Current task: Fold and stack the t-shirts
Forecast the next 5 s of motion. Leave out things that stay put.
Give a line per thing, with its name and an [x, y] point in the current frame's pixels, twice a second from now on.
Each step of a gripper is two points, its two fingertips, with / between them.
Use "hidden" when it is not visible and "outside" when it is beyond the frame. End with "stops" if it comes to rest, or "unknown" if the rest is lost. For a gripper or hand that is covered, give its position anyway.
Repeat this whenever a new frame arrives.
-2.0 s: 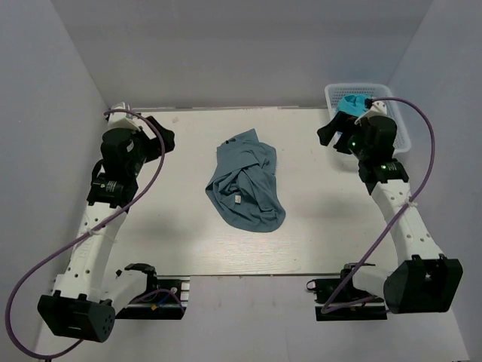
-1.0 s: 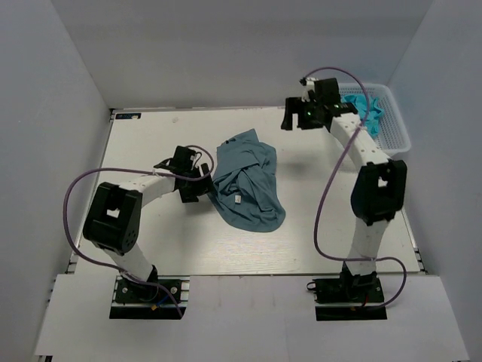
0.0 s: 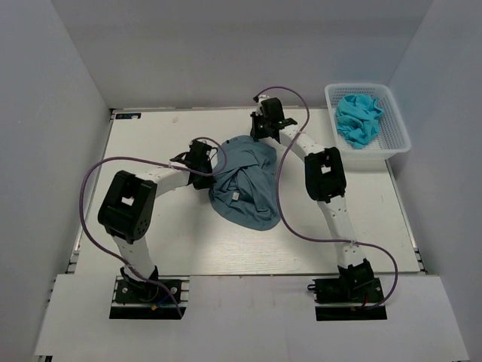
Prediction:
grey-blue t-shirt: [245, 183] [239, 167] [248, 143] [247, 157] [251, 165] [259, 188] [255, 185] stops
robot's left gripper: [212, 185]/[212, 185] [190, 157]/[190, 157] [131, 134]/[131, 134] [83, 131]/[83, 131] [55, 124]/[55, 124] [159, 116]/[159, 116] [172, 134]/[192, 126] [156, 182]/[177, 168] [167, 237]/[182, 224] [169, 223]/[181, 212] [178, 211]/[178, 211]
robot's right gripper: [252, 134]/[252, 134] [274, 95]/[274, 95] [360, 71]/[360, 71] [409, 81]/[409, 81] [455, 65]/[455, 65] [336, 74]/[336, 74] [291, 101]/[306, 100] [292, 121]/[316, 121] [303, 169]/[326, 174] [306, 197]/[329, 203] [303, 225]/[323, 229]

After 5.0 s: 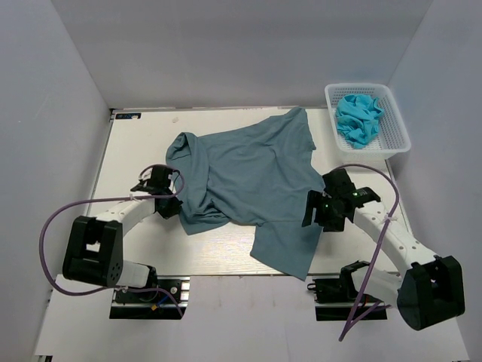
grey-blue t-shirt: [255, 185] [255, 185] [255, 185] [252, 178] [251, 177] [248, 168] [255, 167] [259, 169] stops
robot's left gripper: [178, 211]/[178, 211] [171, 200]/[171, 200] [171, 215]/[173, 213] [169, 224]/[179, 217] [180, 212]/[180, 212] [167, 183]/[167, 183] [166, 161]/[167, 160] [193, 201]/[203, 198] [203, 202]/[213, 200] [195, 197]/[212, 197] [206, 189]/[216, 195]
robot's right gripper: [303, 225]/[323, 229] [298, 257]/[316, 261] [299, 266]/[301, 267] [293, 220]/[293, 220] [298, 219]/[298, 219] [307, 177]/[307, 177] [350, 129]/[350, 129] [338, 151]/[338, 151] stops

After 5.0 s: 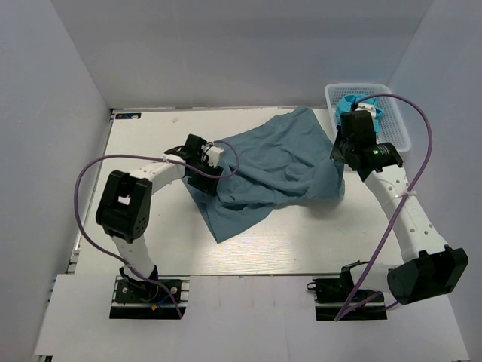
grey-blue t-shirt: [261, 170] [263, 168] [265, 151] [268, 137] [251, 201] [267, 211] [259, 209] [247, 187] [241, 180] stops
robot's left gripper: [205, 189]/[215, 194] [211, 191]/[211, 191] [185, 139]/[186, 139] [111, 97]/[112, 97] [10, 134]/[11, 134] [120, 97]/[121, 97] [172, 141]/[173, 141] [167, 117]/[177, 114] [147, 121]/[166, 113] [169, 163]/[189, 156] [168, 168]/[188, 159]
robot's right gripper: [339, 152]/[339, 152] [342, 152]/[342, 152] [364, 127]/[364, 127] [454, 67]/[454, 67] outside [428, 50]/[428, 50] [327, 102]/[327, 102] [307, 93]/[307, 93] [286, 94]/[308, 93] [292, 163]/[314, 167] [292, 154]/[312, 159]

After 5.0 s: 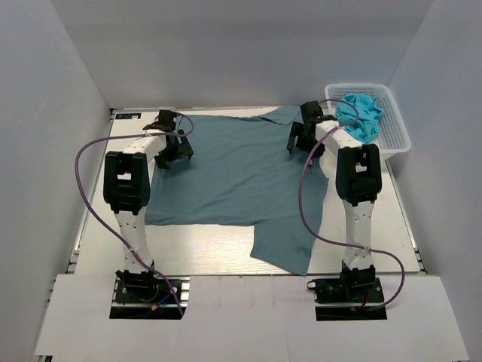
grey-blue t-shirt: [242, 176] [242, 168] [242, 167] [242, 167] [242, 167] [242, 167] [242, 167] [242, 165] [240, 163] [240, 150] [240, 145]
robot's left gripper: [168, 167]/[188, 158] [164, 159]/[184, 149] [142, 226]/[160, 209] [147, 227]/[159, 214] [161, 213]/[161, 213] [156, 215]/[159, 212] [151, 223]/[160, 211] [155, 217]/[155, 217] [154, 200]/[154, 200] [157, 177]/[157, 177] [160, 153]/[160, 153]
robot's right gripper: [292, 152]/[312, 157] [285, 141]/[305, 143] [289, 163]/[311, 165] [301, 204]/[323, 209] [294, 239]/[315, 243] [304, 244]/[304, 244] [304, 242]/[304, 242] [303, 237]/[303, 237] [297, 208]/[297, 208] [304, 152]/[304, 152] [301, 126]/[301, 126]

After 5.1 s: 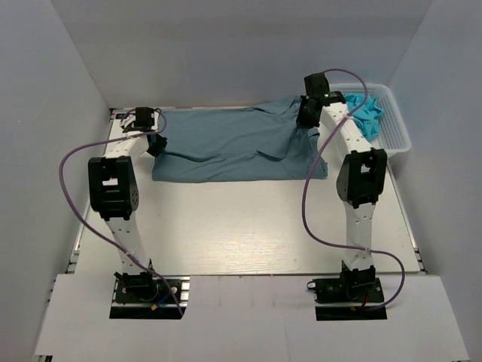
grey-blue t-shirt: [240, 144] [240, 144] [240, 144] [241, 174] [244, 192] [244, 192] [244, 192] [244, 192] [243, 191] stops
robot's left gripper: [159, 152]/[162, 148] [158, 161]/[173, 145] [171, 167]/[184, 151] [162, 202]/[178, 185] [144, 201]/[162, 182] [140, 201]/[159, 183] [136, 201]/[155, 183] [135, 199]/[154, 182] [138, 200]/[157, 183] stops
robot's right gripper: [300, 127]/[301, 127] [287, 140]/[308, 143] [296, 166]/[315, 172] [300, 200]/[319, 208] [292, 196]/[312, 200] [272, 210]/[291, 213] [258, 168]/[276, 169] [277, 187]/[299, 188] [270, 194]/[289, 196] [262, 176]/[280, 178] [251, 144]/[269, 146]

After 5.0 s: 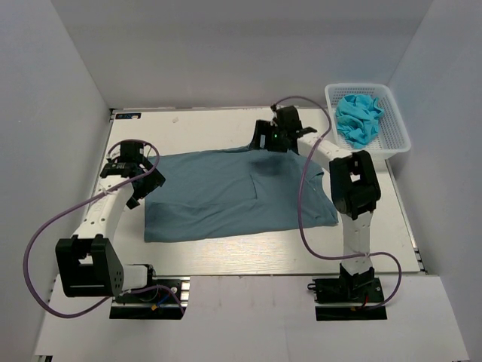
grey-blue t-shirt: [242, 189] [242, 189] [242, 189] [242, 189] [242, 189] [242, 189] [242, 189] [243, 188] [244, 190] [242, 198] [242, 200]
robot's left gripper: [139, 202]/[158, 186] [133, 172]/[150, 156] [141, 168]/[157, 155] [143, 165]/[157, 155] [154, 162]/[154, 162] [155, 161]/[155, 161] [156, 162]/[156, 162] [157, 162]/[157, 162] [156, 170]/[156, 170] [144, 174]/[144, 174] [143, 172]/[143, 172]
robot's right gripper: [251, 147]/[269, 149] [272, 123]/[291, 127] [283, 123]/[301, 129] [284, 123]/[303, 128] [283, 127]/[302, 131] [276, 117]/[293, 120] [273, 112]/[286, 117] [282, 116]/[282, 116] [297, 98]/[297, 98] [317, 146]/[317, 146] [324, 157]/[324, 157]

